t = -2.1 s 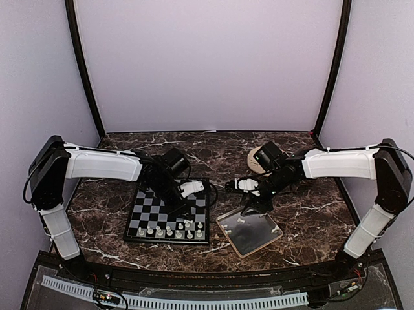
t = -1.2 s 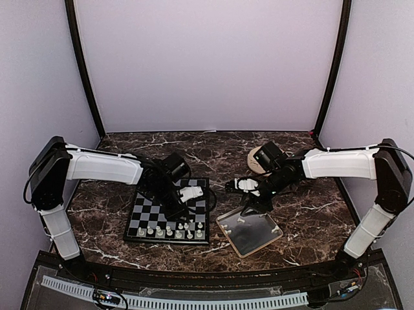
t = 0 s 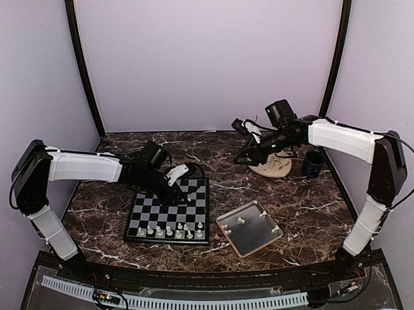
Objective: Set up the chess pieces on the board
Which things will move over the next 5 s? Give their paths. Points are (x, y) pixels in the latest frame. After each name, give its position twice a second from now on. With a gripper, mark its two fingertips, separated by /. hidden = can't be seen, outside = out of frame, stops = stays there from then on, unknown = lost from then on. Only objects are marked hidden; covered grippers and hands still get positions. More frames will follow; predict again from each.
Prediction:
white chess piece: (188, 198) (195, 186) (197, 178) (197, 176) (196, 177) (196, 178) (192, 189) (189, 203) (190, 206) (189, 205) (187, 203)
robot's left gripper: (184, 199)/(187, 202) (191, 188)/(194, 189) (193, 181)/(196, 182) (194, 179)/(196, 180) (194, 179)/(196, 180) (190, 181)/(195, 183) (158, 177)/(166, 180) (136, 176)/(147, 179) (137, 180)/(149, 183) (161, 191)/(169, 195) (184, 198)/(191, 203)
robot's right gripper: (234, 162)/(237, 156) (214, 165)/(217, 164) (198, 172)/(200, 174) (195, 174)/(197, 175) (195, 177)/(195, 177) (196, 178)/(196, 178) (190, 187)/(191, 186) (188, 206)/(189, 205) (189, 210)/(191, 203) (213, 189)/(216, 181) (248, 196)/(250, 188)

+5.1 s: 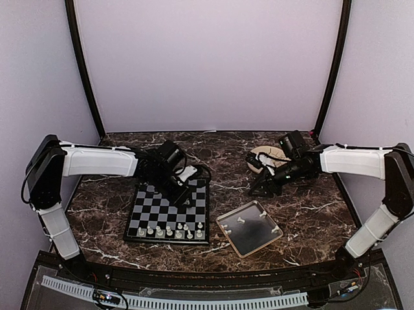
white chess piece: (187, 202) (188, 205) (184, 206) (166, 209) (138, 218) (130, 229) stops
robot's left gripper: (184, 200)/(191, 205) (186, 202)/(192, 206) (190, 202)/(192, 203) (167, 203)/(170, 205) (137, 212)/(140, 213) (129, 225)/(132, 226) (131, 228)/(134, 229) (130, 228)/(135, 229) (127, 229)/(136, 230) (128, 232)/(133, 233) (129, 231)/(132, 232)

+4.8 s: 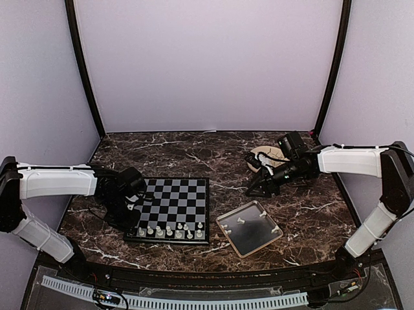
robot's left gripper: (129, 231)/(132, 232) (128, 228)/(135, 230) (141, 202)/(149, 204) (148, 166)/(156, 169) (131, 154)/(139, 155) stops
robot's right gripper: (246, 194)/(247, 187) (246, 194)/(247, 187) (245, 194)/(247, 187) (204, 187)/(206, 180) (188, 210)/(190, 202) (186, 224)/(187, 215) (183, 226)/(184, 217) (183, 226)/(184, 218) (183, 227)/(183, 219) (187, 228)/(188, 223) (188, 227)/(188, 225)

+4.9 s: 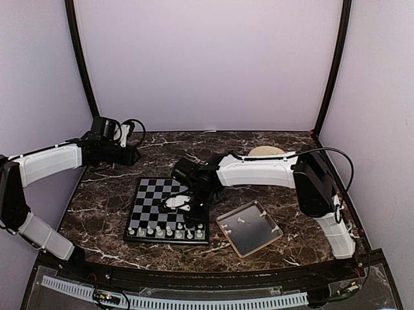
white chess pawn: (241, 220) (241, 220) (241, 220) (241, 220) (241, 220) (241, 220) (241, 220) hidden hidden (249, 216) (245, 217)
robot's left gripper: (132, 155)/(140, 156) (133, 156)/(141, 157) (134, 156)/(141, 157) (134, 157)/(142, 158) (153, 159)/(159, 161) (202, 185)/(206, 194) (240, 216)/(240, 225) (240, 219)/(240, 226) (248, 212)/(247, 221) (231, 210)/(232, 219) (205, 181)/(209, 188)
robot's right gripper: (188, 227)/(188, 225) (192, 227)/(192, 224) (191, 226)/(191, 222) (191, 228)/(191, 218) (225, 200)/(226, 190) (261, 206)/(264, 198) (275, 194)/(279, 186) (275, 193)/(279, 185) (274, 193)/(279, 185) (269, 208)/(269, 198) (253, 214)/(250, 204)

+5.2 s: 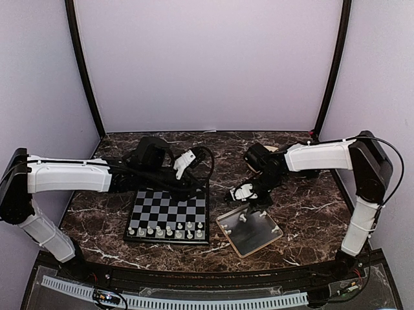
white chess pawn: (243, 218) (241, 222) (241, 225) hidden hidden hidden hidden hidden hidden (240, 232) (240, 232)
robot's left gripper: (200, 184)/(205, 191) (207, 192)/(210, 200) (238, 220)/(240, 230) (236, 223)/(239, 232) (238, 217)/(241, 226) (244, 218)/(246, 228) (246, 218)/(248, 229) (247, 223)/(247, 232) (245, 223)/(245, 233) (238, 227)/(237, 237) (237, 230)/(236, 236)
robot's right gripper: (248, 214)/(243, 204) (253, 209)/(250, 199) (272, 204)/(274, 195) (275, 196)/(278, 187) (274, 196)/(277, 187) (273, 198)/(277, 189) (273, 199)/(276, 190) stops

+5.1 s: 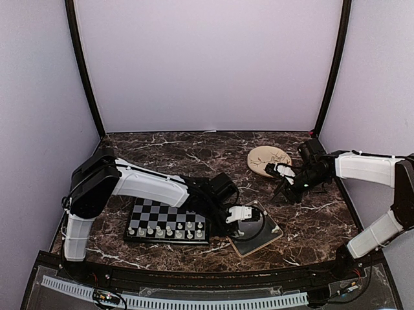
white chess pawn: (240, 232) (239, 229) (244, 201) (249, 179) (250, 175) (249, 175) (249, 175) (249, 175) (235, 174) hidden hidden
robot's left gripper: (237, 230)/(236, 236) (237, 231)/(237, 235) (242, 190)/(244, 193) (244, 179)/(247, 181) (244, 177)/(247, 180) (244, 177)/(247, 180) (244, 178)/(246, 180) (244, 177)/(247, 179) (221, 182)/(229, 190) (153, 157)/(166, 160) (138, 160)/(150, 161)
robot's right gripper: (272, 201)/(275, 193) (272, 190)/(275, 184) (260, 164)/(263, 164) (254, 166)/(255, 169) (249, 172)/(249, 174) (248, 173)/(248, 174) (248, 173)/(248, 175) (247, 175)/(247, 175) (242, 164)/(242, 164) (203, 186)/(203, 185) (192, 211)/(192, 210)

